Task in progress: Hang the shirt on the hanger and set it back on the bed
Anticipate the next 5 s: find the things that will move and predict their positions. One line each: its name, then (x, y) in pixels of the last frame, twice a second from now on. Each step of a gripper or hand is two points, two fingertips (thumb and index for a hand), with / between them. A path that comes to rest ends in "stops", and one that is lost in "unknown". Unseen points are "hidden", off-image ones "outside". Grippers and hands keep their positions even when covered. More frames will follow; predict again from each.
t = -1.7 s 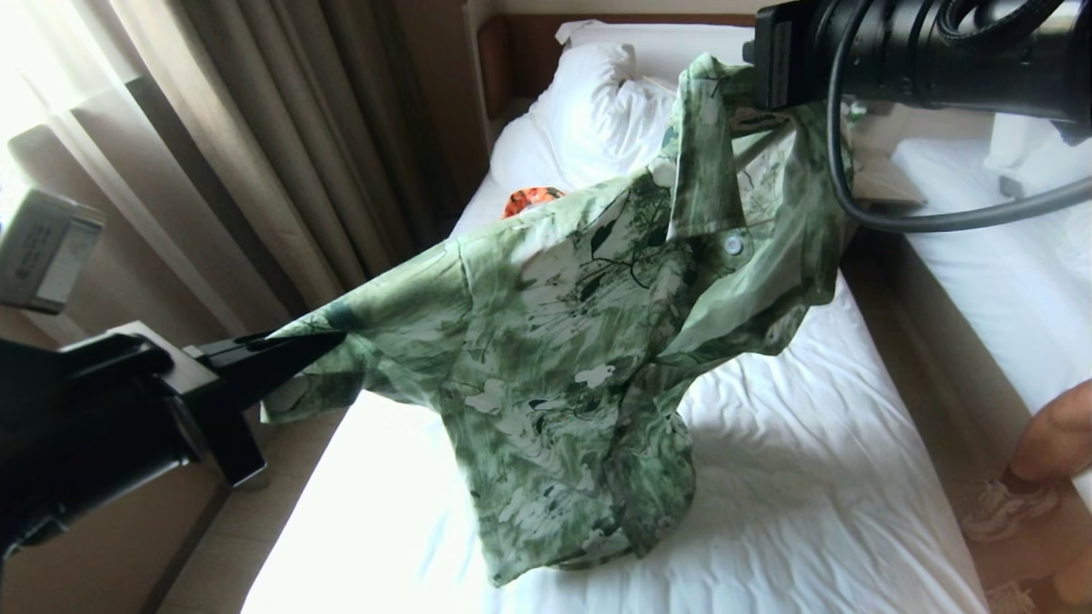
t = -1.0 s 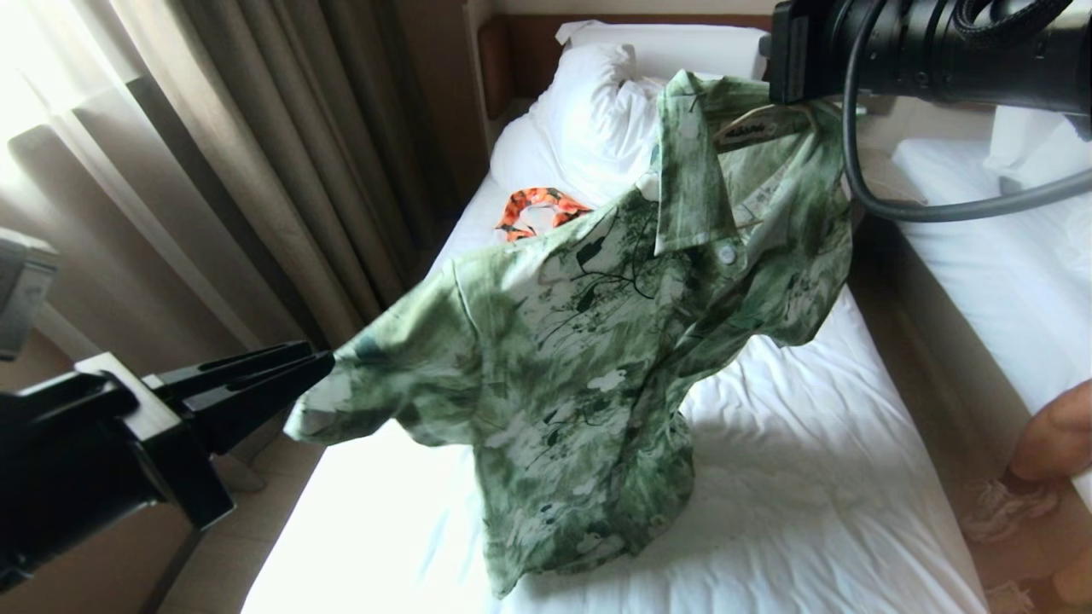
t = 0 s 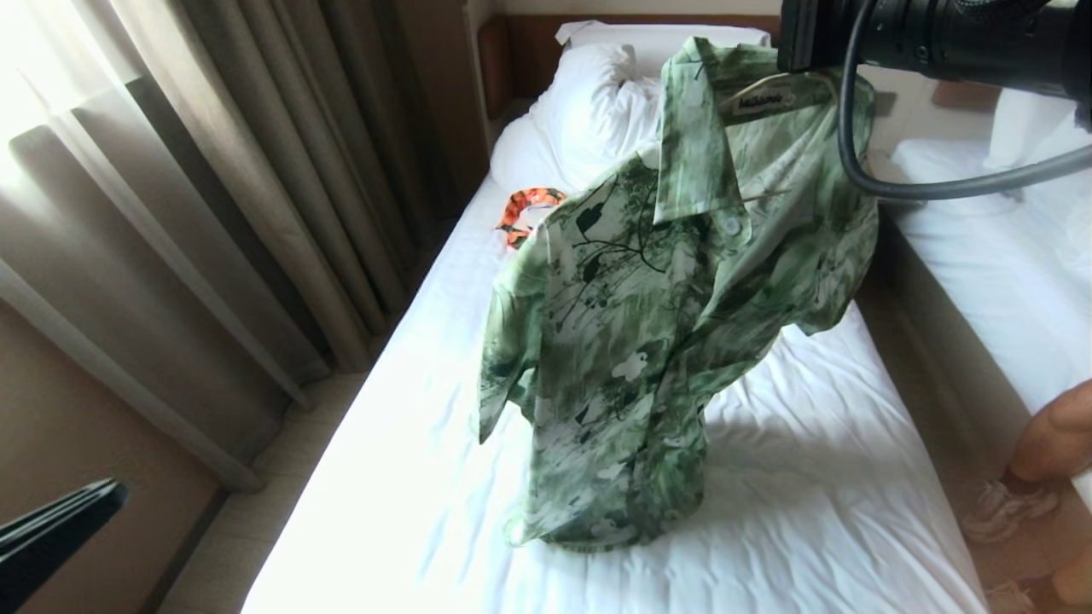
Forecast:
green patterned shirt: (665, 290) (665, 273) (668, 271) (669, 270) (634, 292) (582, 327) (542, 356) (516, 373) (507, 375) (498, 377) (490, 375)
thin wire hanger: (739, 148) (741, 132) (745, 129) (745, 129) (699, 154) (631, 197) (580, 234) (548, 254) (538, 255) (528, 255) (522, 251)
robot's left gripper: (114, 490)/(116, 490) outside outside outside outside (211, 432)/(211, 433) (436, 356)/(437, 357) (478, 347)/(496, 349) (438, 326)/(502, 326) (434, 301)/(516, 297) (458, 290)/(515, 286)
robot's right gripper: outside outside outside outside outside (643, 69)/(650, 69) (594, 115)/(601, 115) (541, 137)/(548, 137) (538, 142)/(544, 142) (531, 145)/(538, 144) (520, 141)/(527, 141)

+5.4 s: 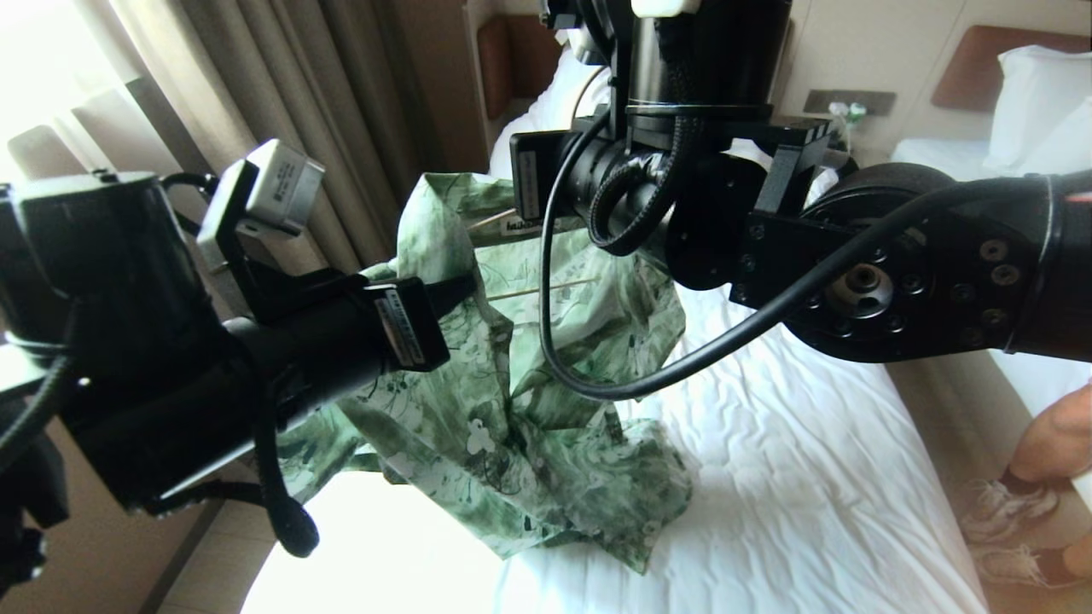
green patterned shirt: (491, 375) (498, 369) (504, 362) (524, 376) (572, 431) (611, 474) stops
thin wire hanger: (527, 252) (537, 264) (548, 275) (557, 295) (565, 329) (587, 370) (619, 438) (626, 470) (604, 486) stops
robot's left gripper: (466, 282)/(468, 282) (329, 276)/(332, 276) (231, 309)/(234, 309) (228, 321)/(264, 322) (211, 405)/(212, 405) (119, 428)/(122, 428) (94, 452)/(96, 452) (78, 458)/(80, 458) (39, 482)/(41, 482) (21, 497)/(23, 497) (45, 519)/(47, 519)
robot's right gripper: (524, 135)/(531, 135) (601, 143)/(607, 142) (603, 146)/(610, 145) (584, 173)/(590, 172) (575, 206)/(581, 206) (616, 299)/(621, 300) (647, 370)/(651, 370) (636, 404)/(647, 403) (641, 443)/(689, 432) (705, 416)/(709, 415) (806, 400)/(808, 400)

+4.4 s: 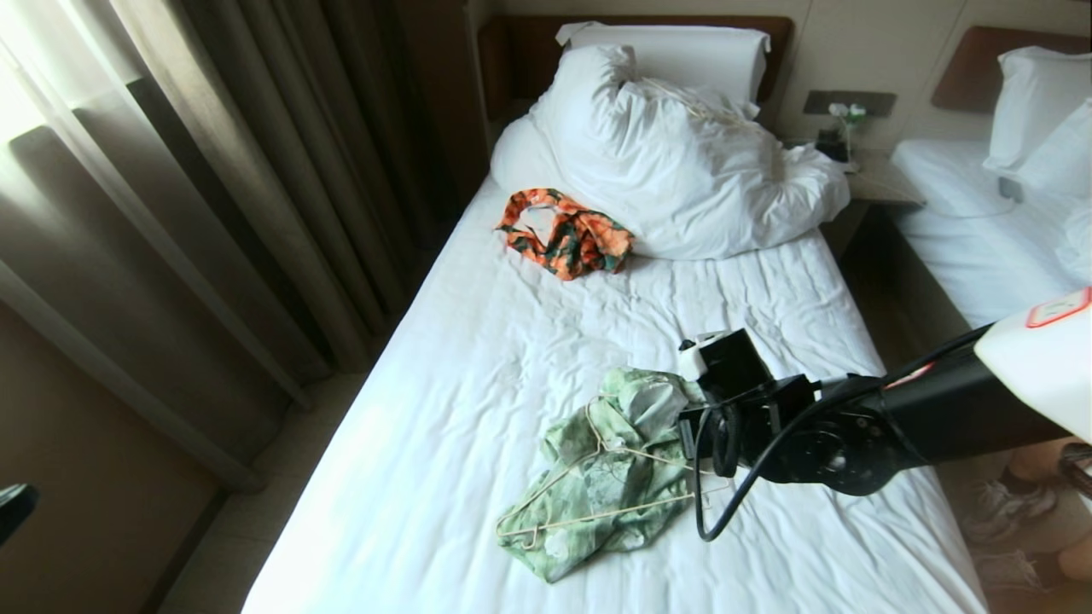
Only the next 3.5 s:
human hand: outside outside (1083, 425)/(1058, 414) (1079, 431)/(1050, 419) (1082, 416)/(1057, 408) (1060, 341)/(1044, 341) (1054, 303)/(1036, 307) (1075, 319)/(1048, 324)
robot's left gripper: (21, 495)/(23, 495) (49, 512)/(51, 513) outside outside outside outside outside outside
robot's right gripper: (681, 423)/(712, 417) (782, 404)/(784, 403) (944, 373)/(946, 373) outside outside outside stops

